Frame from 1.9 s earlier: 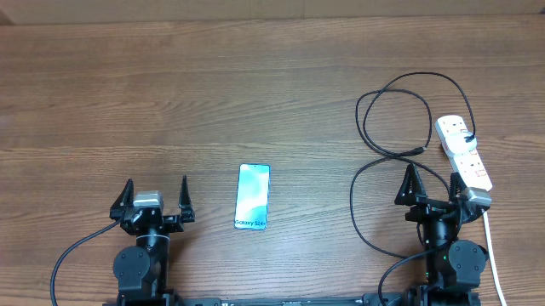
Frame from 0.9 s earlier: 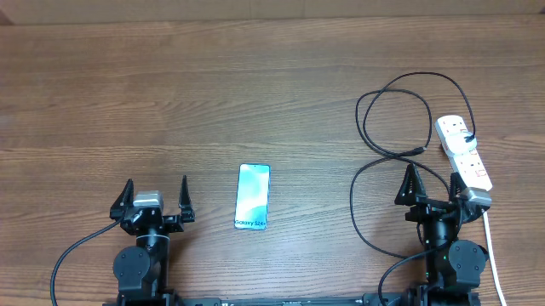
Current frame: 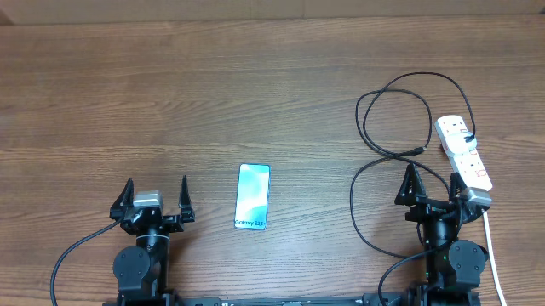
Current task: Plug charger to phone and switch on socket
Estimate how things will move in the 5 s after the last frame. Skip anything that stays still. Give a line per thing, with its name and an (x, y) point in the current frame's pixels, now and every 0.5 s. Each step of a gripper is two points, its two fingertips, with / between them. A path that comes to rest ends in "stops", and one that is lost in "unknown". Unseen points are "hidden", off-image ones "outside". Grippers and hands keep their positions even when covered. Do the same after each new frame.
robot's left gripper: (132, 182)/(180, 178) (132, 182)/(180, 178) (132, 182)/(180, 178) (132, 182)/(180, 178) (134, 180)/(181, 177) (146, 176)/(192, 178) (156, 151)/(201, 156) (190, 127)/(235, 134) (220, 141)/(262, 150) (221, 170)/(264, 172) (228, 188)/(269, 190)

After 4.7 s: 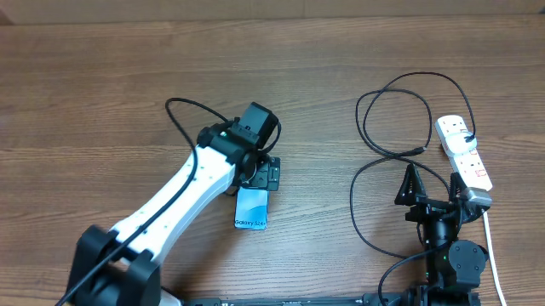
blue-screen Galaxy phone: (252, 196) (252, 196) (252, 196) (252, 196) (252, 196) (253, 196) (255, 194) (260, 186) (262, 181) (261, 173) (260, 157)
robot's left gripper: (226, 177)/(268, 179) (229, 191)/(269, 193) (232, 191)/(271, 195) (231, 196)/(270, 200) (235, 199)/(267, 201) (238, 199)/(264, 200) (239, 198)/(264, 199) (245, 185)/(270, 186) (250, 190)/(275, 188) (246, 181)/(271, 177) (243, 163)/(270, 158)

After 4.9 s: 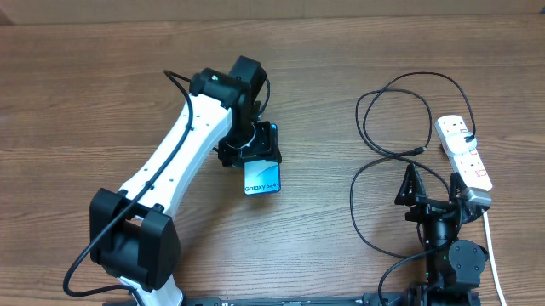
blue-screen Galaxy phone: (261, 159) (255, 149) (258, 144) (265, 144) (261, 143) (246, 141) (241, 133) (240, 132) (241, 128) (244, 120) (252, 118)
robot's left gripper: (246, 165)/(272, 160) (240, 155)/(265, 146) (246, 155)/(269, 141) (253, 155)/(275, 139) (255, 154)/(276, 139) (235, 149)/(259, 138) (227, 141)/(251, 131) (226, 140)/(251, 131) (227, 138)/(251, 126) (236, 127)/(256, 110) (243, 122)/(261, 102)
robot's right gripper: (412, 166)/(453, 174) (412, 166)/(453, 174) (412, 166)/(453, 174) (412, 166)/(453, 174) (412, 166)/(453, 174) (412, 166)/(453, 174) (404, 167)/(438, 172) (359, 197)/(373, 193) (367, 199)/(391, 211) (363, 169)/(382, 180) (298, 144)/(320, 142)

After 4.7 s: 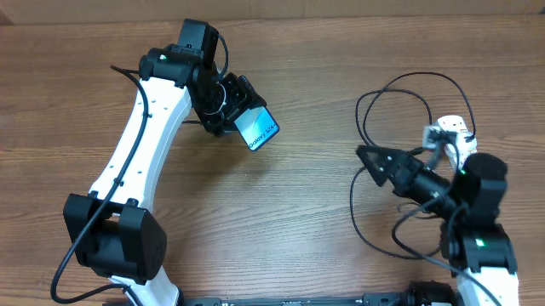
blue-screen Galaxy phone: (245, 117) (256, 118) (267, 119) (273, 123) (272, 124) (272, 124) (264, 131) (256, 151) (257, 168) (278, 146) (258, 155)
robot's left gripper: (239, 125)/(259, 107) (244, 122)/(262, 101) (251, 121)/(268, 100) (264, 127)/(283, 107) (261, 128)/(281, 108) (257, 124)/(287, 94) (212, 105)/(244, 78) (126, 133)/(172, 111) (65, 224)/(123, 194) (172, 189)/(187, 154) (225, 178)/(227, 147)
robot's right gripper: (358, 149)/(375, 155) (276, 137)/(299, 130) (264, 121)/(281, 119) (275, 115)/(281, 116) (276, 118)/(278, 118) (277, 119)/(277, 119) (274, 132)/(274, 132) (261, 159)/(261, 159) (266, 168)/(266, 168) (295, 142)/(295, 142) (273, 154)/(273, 154)

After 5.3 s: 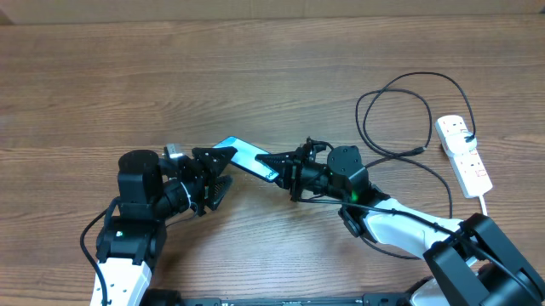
blue-screen Galaxy phone: (246, 160) (235, 162) (228, 173) (228, 172) (228, 172) (234, 172) (238, 167) stops
robot's left gripper: (230, 177)/(232, 153) (229, 174)/(230, 154) (228, 168)/(229, 160) (228, 166)/(228, 166) (223, 168)/(223, 168) (233, 173)/(233, 173) (236, 160)/(236, 160) stops
robot's right gripper: (258, 160)/(258, 160) (246, 164)/(246, 164) (238, 174)/(238, 174) (238, 173)/(238, 173) (251, 167)/(258, 189) (297, 147)/(320, 166) (350, 114)/(385, 132) (382, 136)/(404, 151) (404, 144)/(417, 156) stops

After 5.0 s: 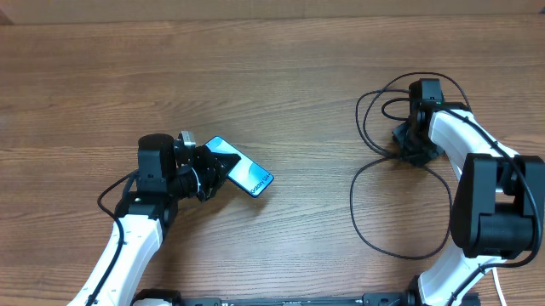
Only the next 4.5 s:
blue-screen Galaxy phone: (238, 167) (238, 167) (238, 167) (238, 167) (238, 167) (238, 167) (238, 167) (238, 167) (237, 154) (232, 135)
robot's left gripper: (236, 161)/(236, 160) (236, 161)/(236, 160) (236, 161)/(236, 160) (236, 161)/(236, 160) (236, 161)/(236, 160) (236, 161)/(236, 160) (236, 161)/(236, 160) (236, 161)/(236, 160) (239, 144)/(239, 144) (241, 129)/(241, 129)
robot's right gripper: (405, 145)/(414, 157) (408, 150)/(413, 156) (410, 149)/(412, 151) (409, 148)/(413, 153) (409, 146)/(413, 151) (409, 145)/(413, 150) (407, 147)/(412, 152) (407, 144)/(407, 144) (394, 119)/(394, 119) (337, 177)/(337, 177)

